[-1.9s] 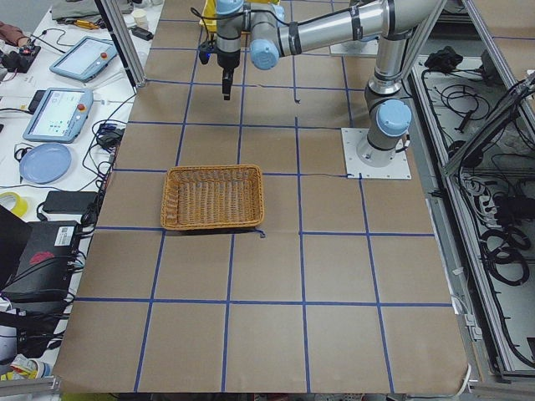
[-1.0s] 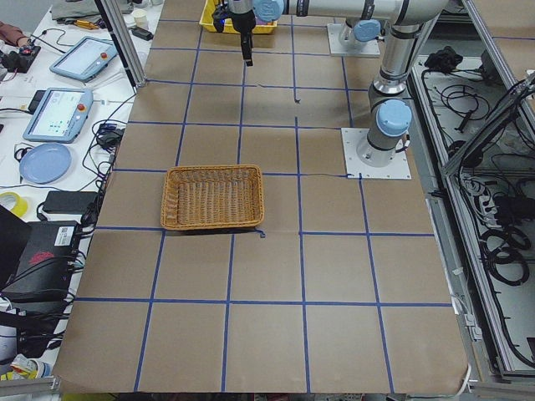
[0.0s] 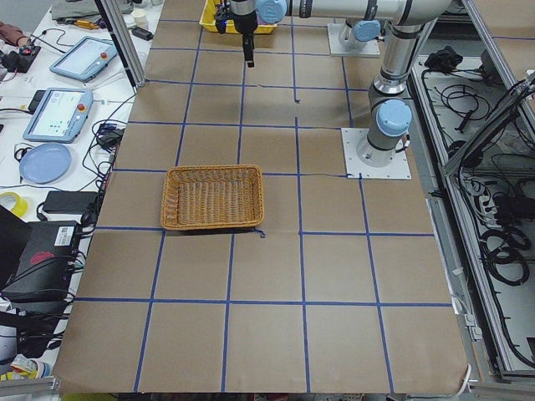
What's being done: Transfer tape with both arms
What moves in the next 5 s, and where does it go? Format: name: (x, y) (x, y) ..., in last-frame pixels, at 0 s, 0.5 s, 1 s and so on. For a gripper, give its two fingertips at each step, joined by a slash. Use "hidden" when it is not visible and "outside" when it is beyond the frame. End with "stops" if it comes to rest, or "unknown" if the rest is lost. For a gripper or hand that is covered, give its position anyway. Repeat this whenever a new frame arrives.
robot's right gripper: outside outside outside outside (246, 7)/(238, 0) (249, 12)/(246, 9) (242, 3)/(241, 1) outside (218, 20)/(217, 17) (213, 55)/(213, 53) (215, 73)/(215, 70)

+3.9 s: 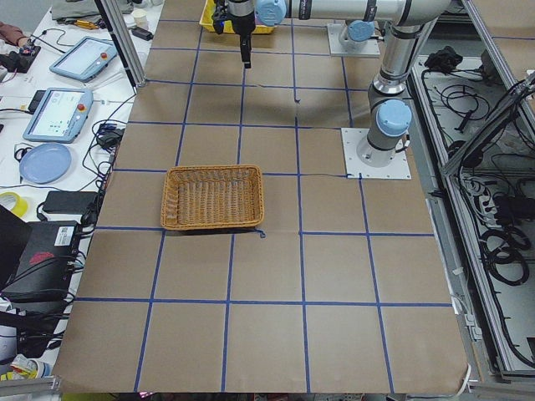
robot's left gripper: (249, 69)/(249, 52) (248, 70)/(249, 53) (248, 73)/(248, 56) (250, 76)/(251, 60) (250, 76)/(250, 60) (234, 71)/(235, 54) (222, 64)/(226, 47) (212, 75)/(216, 58) (213, 89)/(216, 73) (211, 94)/(214, 79) (213, 92)/(214, 88)
robot's right gripper: (219, 11)/(218, 9) (214, 45)/(213, 42) (214, 70)/(214, 67) (216, 76)/(216, 73) (214, 71)/(215, 60) (222, 35)/(222, 23) outside outside outside stops

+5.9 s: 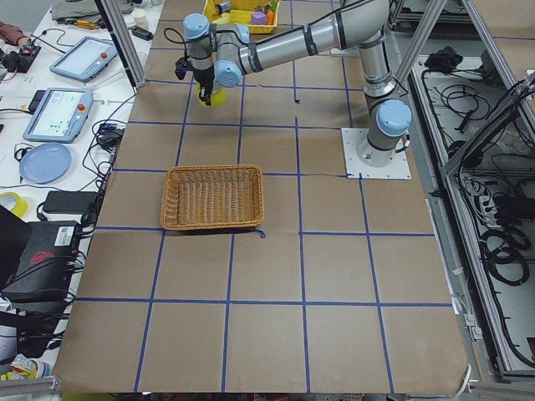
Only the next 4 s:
yellow tape roll: (212, 93) (223, 140) (227, 167) (226, 181) (226, 194) stops
robot's left gripper: (209, 112)/(210, 108) (216, 158)/(217, 153) (221, 192)/(223, 188) (219, 203)/(221, 198) (208, 201)/(216, 185) (211, 158)/(216, 139) (229, 109)/(231, 90) (244, 73)/(245, 56) (247, 70)/(249, 53)

